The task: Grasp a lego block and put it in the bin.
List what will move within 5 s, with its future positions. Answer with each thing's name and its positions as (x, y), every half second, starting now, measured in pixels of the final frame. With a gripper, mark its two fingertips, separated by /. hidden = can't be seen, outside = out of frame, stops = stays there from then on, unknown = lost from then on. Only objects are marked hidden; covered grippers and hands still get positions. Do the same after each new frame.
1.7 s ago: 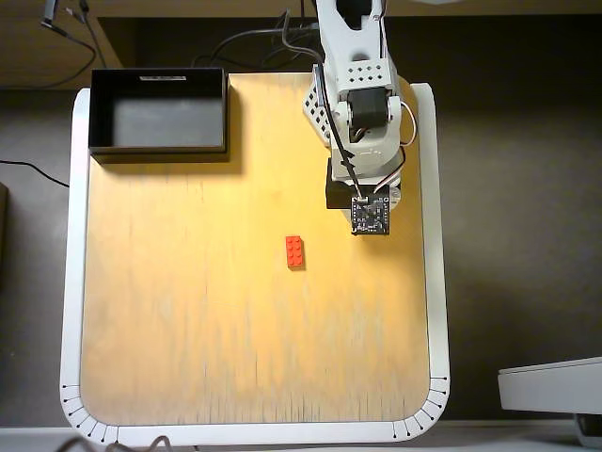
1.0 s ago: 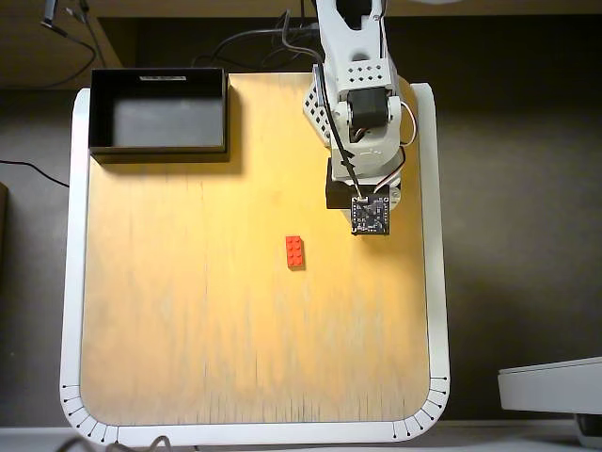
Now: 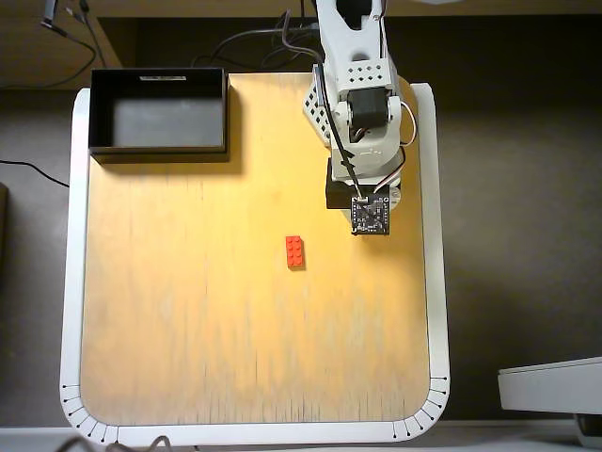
gripper: (424, 315)/(423, 315) (424, 315)/(423, 315) (434, 312)/(433, 312) (407, 331)/(407, 331) (298, 378)/(298, 378) (226, 368)/(235, 363) (222, 384)/(240, 374) (247, 399)/(261, 385) (250, 403)/(264, 388) (249, 404)/(257, 396) (242, 400)/(247, 395)

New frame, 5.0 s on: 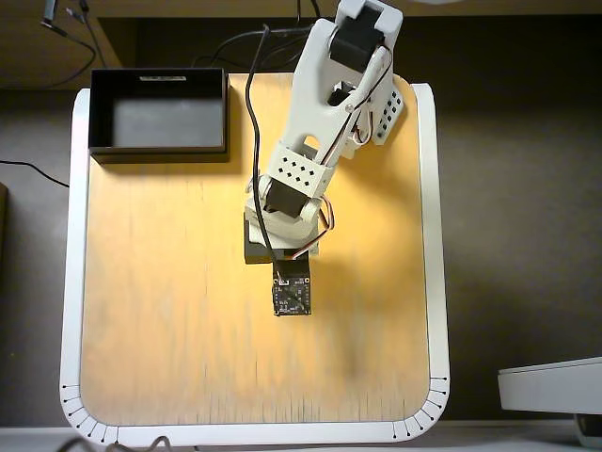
red lego block: hidden hidden (163, 104) (157, 93) hidden hidden (136, 120) (136, 123) (136, 130) (136, 136) (135, 138)
gripper: (242, 400)/(247, 395) (192, 385)/(197, 382) (34, 250)/(41, 251) outside outside outside outside outside outside (181, 318)/(179, 320) (384, 227)/(383, 228)

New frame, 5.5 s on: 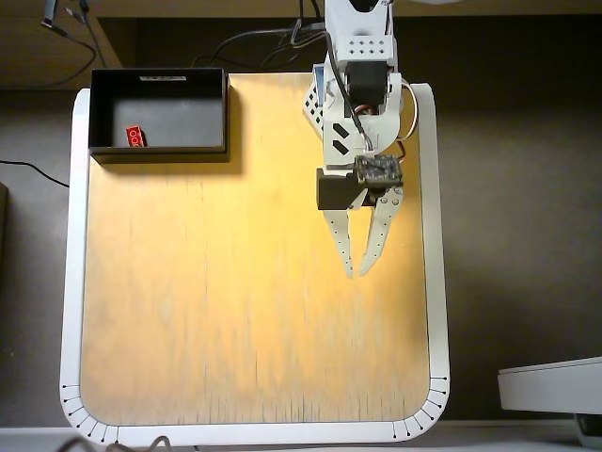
gripper: (400, 286)/(400, 286) (411, 314)/(411, 314) stops

